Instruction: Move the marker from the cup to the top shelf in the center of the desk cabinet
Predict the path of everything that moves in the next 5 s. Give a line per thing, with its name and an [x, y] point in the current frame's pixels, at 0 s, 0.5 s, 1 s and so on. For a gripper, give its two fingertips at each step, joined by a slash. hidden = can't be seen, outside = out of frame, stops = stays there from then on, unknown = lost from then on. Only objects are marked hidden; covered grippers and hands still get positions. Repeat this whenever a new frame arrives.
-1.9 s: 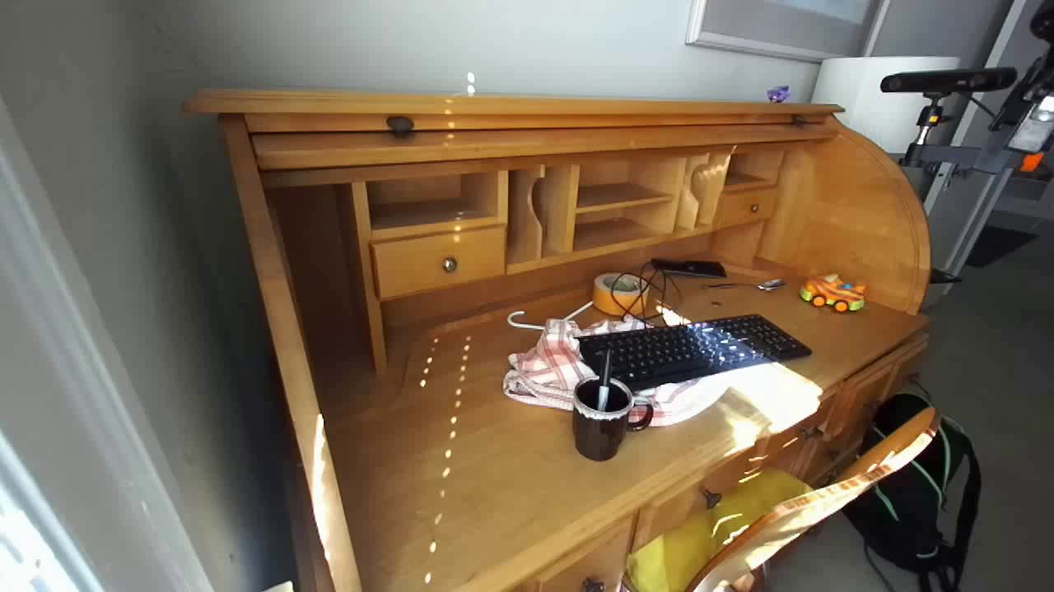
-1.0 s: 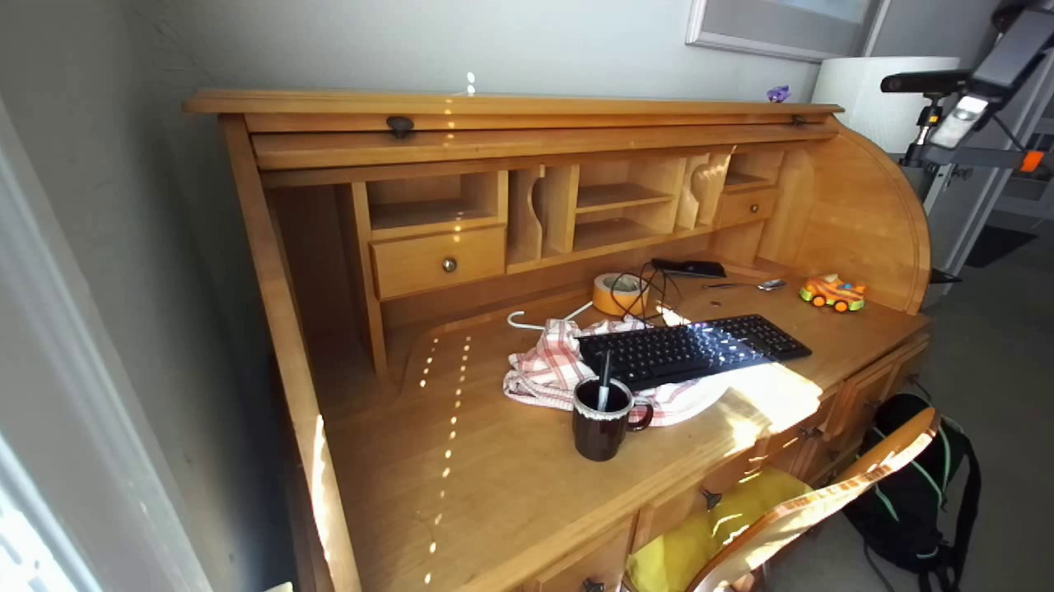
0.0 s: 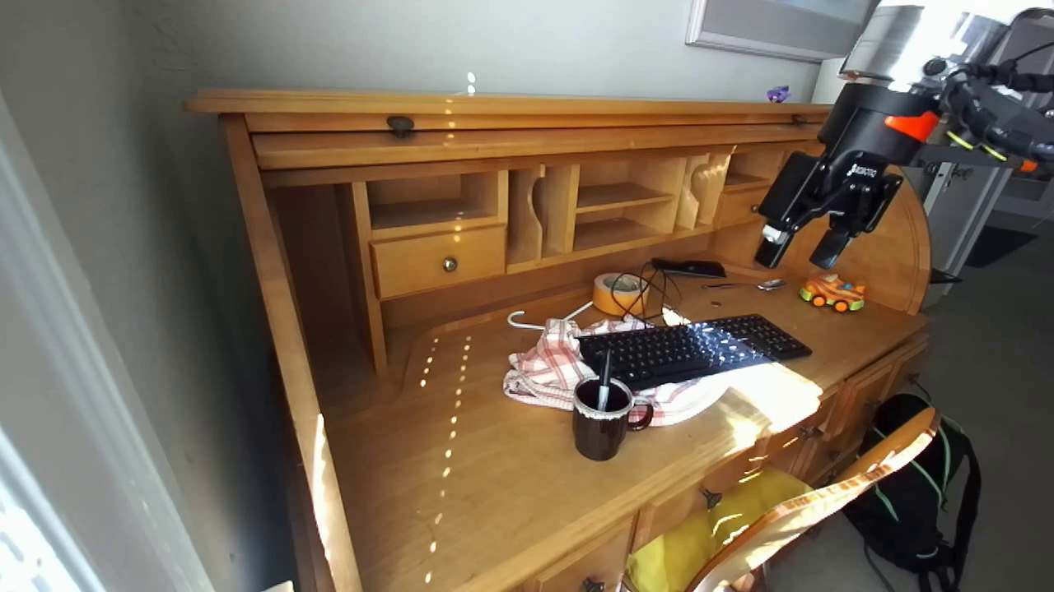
white marker with black cap: [603, 395] [603, 395] [603, 395] [603, 395] [603, 395] [603, 395] [597, 395] [593, 383] [597, 313] [604, 220] [627, 197]
gripper: [816, 266]/[765, 266] [790, 272]/[741, 272] [728, 297]/[682, 302] [684, 324]/[640, 330] [654, 350]/[614, 357] [621, 364]/[594, 370] [604, 367]/[589, 370] [599, 356]/[592, 357] [609, 244]/[603, 241] [634, 196]/[627, 192] [656, 188]/[648, 182]

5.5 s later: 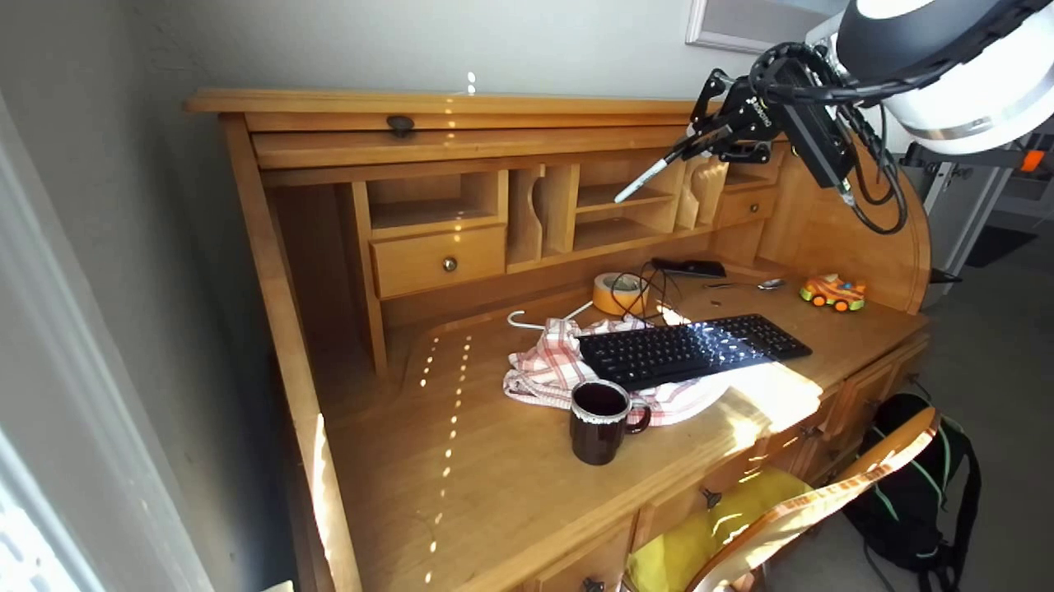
white marker with black cap: [651, 173] [664, 174] [664, 202] [656, 203] [641, 178] [631, 188] [623, 185] [619, 190] [621, 194] hidden hidden
gripper: [682, 156]/[676, 148] [695, 160]/[690, 153] [695, 193]/[690, 187] [684, 194]/[679, 189] [669, 164]/[663, 160] [656, 179]/[650, 176] [644, 178]/[638, 175] [638, 189]/[632, 187] [634, 198]/[628, 197] stops

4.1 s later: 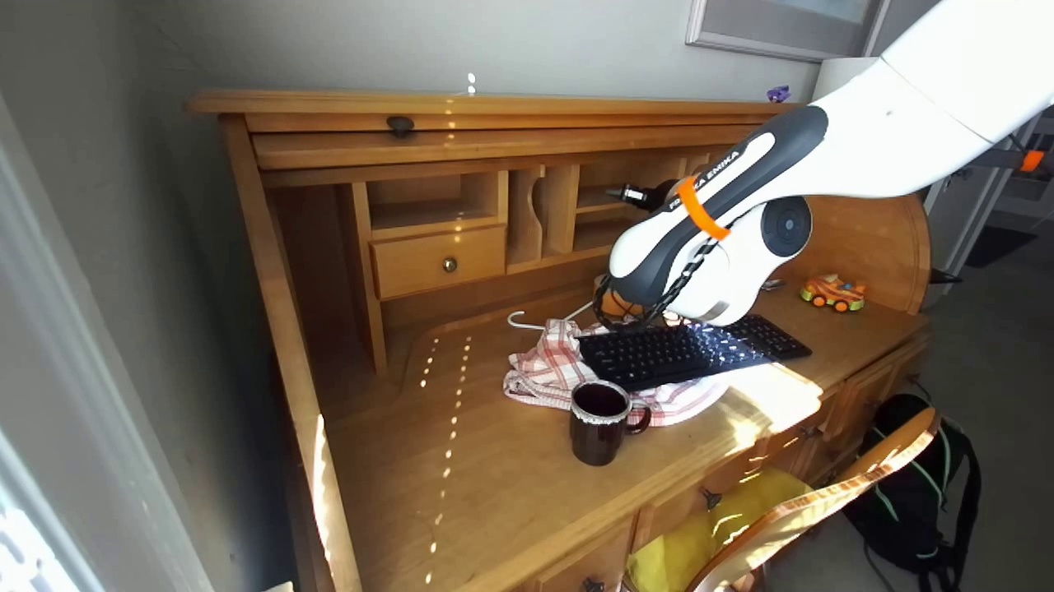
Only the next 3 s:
gripper: [634, 199]/[628, 197] [638, 200]/[632, 198] [640, 200]/[634, 198] [646, 199]/[639, 197] [647, 206]/[626, 199] [649, 243]/[604, 231] [712, 260]/[654, 256]

